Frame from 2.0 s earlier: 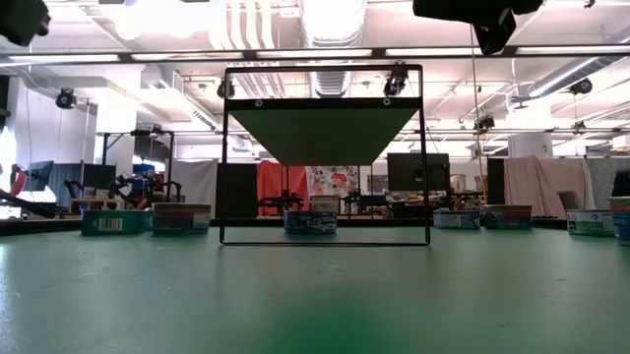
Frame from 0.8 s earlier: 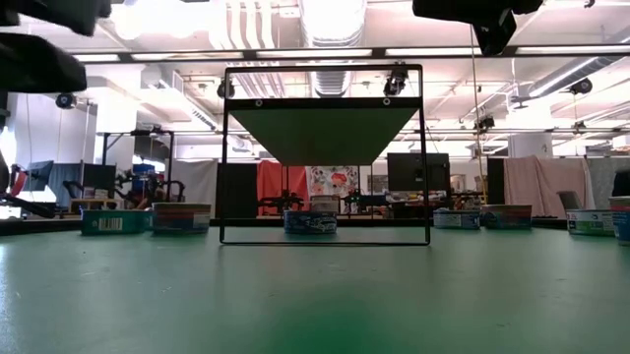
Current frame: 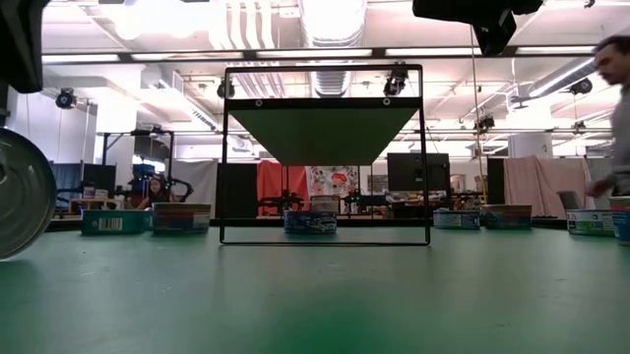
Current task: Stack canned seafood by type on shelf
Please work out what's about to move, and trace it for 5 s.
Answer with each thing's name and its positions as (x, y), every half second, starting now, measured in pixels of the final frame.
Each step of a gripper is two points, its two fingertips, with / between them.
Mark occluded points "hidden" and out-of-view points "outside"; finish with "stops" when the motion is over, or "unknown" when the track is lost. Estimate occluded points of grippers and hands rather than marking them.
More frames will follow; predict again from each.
red and white seafood can: (12, 194) (10, 193) (8, 192) (6, 191) (5, 191) (5, 191) (5, 191) (5, 191) (5, 188) (6, 182) (6, 181)
robot's left gripper: (27, 91)/(27, 91) (58, 23)/(58, 23) outside outside outside outside outside outside outside outside outside
robot's right gripper: (413, 11)/(413, 11) outside outside outside outside outside outside outside outside outside outside

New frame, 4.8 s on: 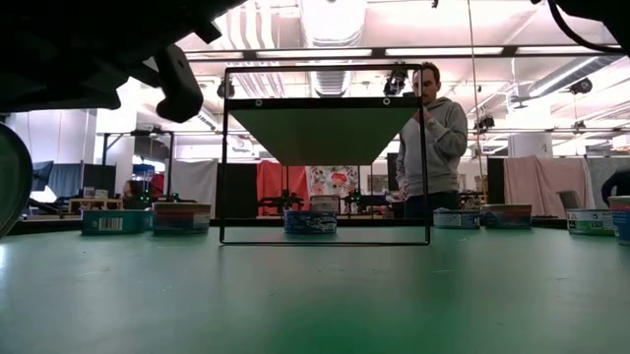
robot's right gripper: outside outside outside outside outside (8, 8)/(9, 8) outside outside/(24, 53) outside/(70, 95) outside/(60, 127) outside/(68, 147)

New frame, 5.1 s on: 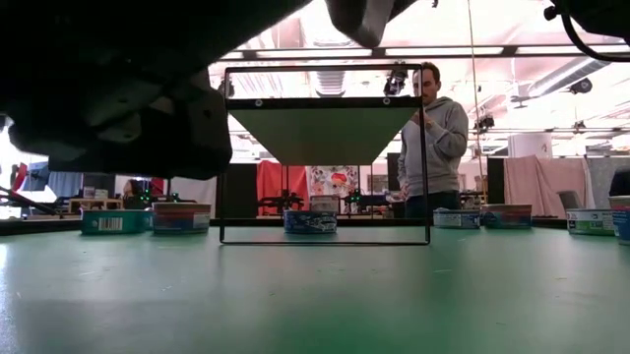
red and white seafood can: hidden hidden hidden hidden hidden (3, 193) (14, 156) (44, 120) hidden hidden (408, 1)
robot's right gripper: outside/(62, 145) outside/(56, 164) outside/(67, 166) outside/(61, 173) outside/(54, 171) outside/(1, 165) outside/(28, 140) outside/(88, 16) outside outside outside

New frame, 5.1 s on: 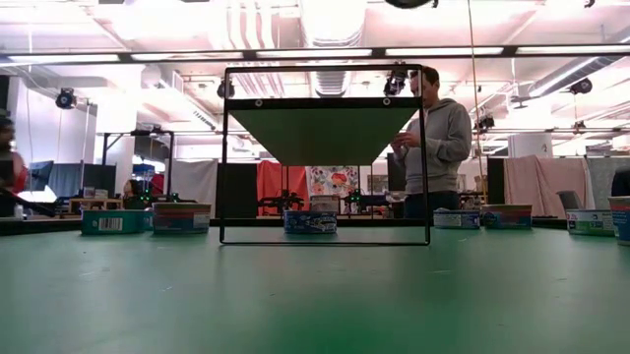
red and white seafood can: (408, 1) (431, 23) (423, 35) (410, 47) (411, 66) (410, 72) (399, 81) stops
robot's left gripper: outside (163, 24)/(163, 24) (191, 46)/(191, 46) (195, 33)/(195, 33) (199, 24)/(199, 24) stops
robot's right gripper: outside (457, 18)/(453, 9) (438, 61)/(433, 49) (432, 55)/(427, 46) (435, 72)/(428, 60) (436, 76)/(427, 64) (424, 91)/(415, 77) (421, 88)/(411, 72) (421, 88)/(410, 69) (420, 87)/(407, 63) (417, 83)/(402, 52)

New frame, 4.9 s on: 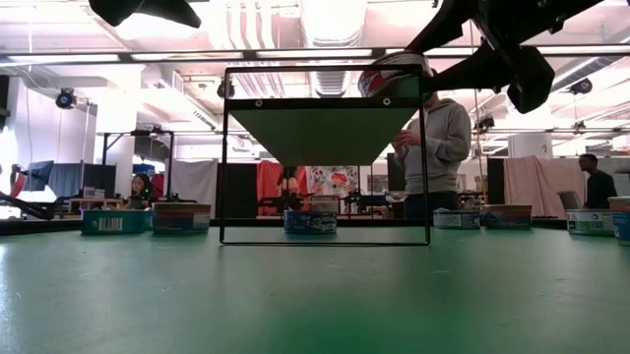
red and white seafood can: (396, 81) (394, 80) (394, 80) (394, 79) (395, 91) (395, 91) (395, 91) (395, 91) (393, 91) (384, 91) (376, 91)
robot's right gripper: (419, 87)/(404, 58) (416, 82)/(399, 46) (417, 84)/(400, 46) (406, 64)/(393, 33) (406, 61)/(392, 30) (400, 10)/outside (437, 50)/(437, 51) (444, 104)/(444, 104) (435, 108)/(435, 108) (424, 102)/(424, 102) (414, 103)/(414, 103)

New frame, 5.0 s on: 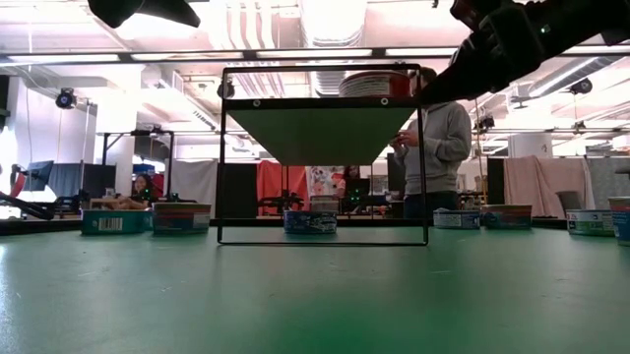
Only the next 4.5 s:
robot's left gripper: (199, 24)/(199, 24) (199, 24)/(199, 24) (199, 24)/(199, 24) (180, 45)/(180, 45) (170, 70)/(170, 70) (167, 98)/(167, 98) (151, 122)/(151, 122) (140, 173)/(140, 173) (175, 166)/(175, 166) (187, 180)/(187, 180)
robot's right gripper: (413, 103)/(413, 103) (408, 98)/(408, 98) (413, 104)/(413, 104) (419, 75)/(419, 75) (415, 83)/(415, 83) (402, 56)/(402, 56) (406, 54)/(406, 54) (410, 64)/(410, 64) stops

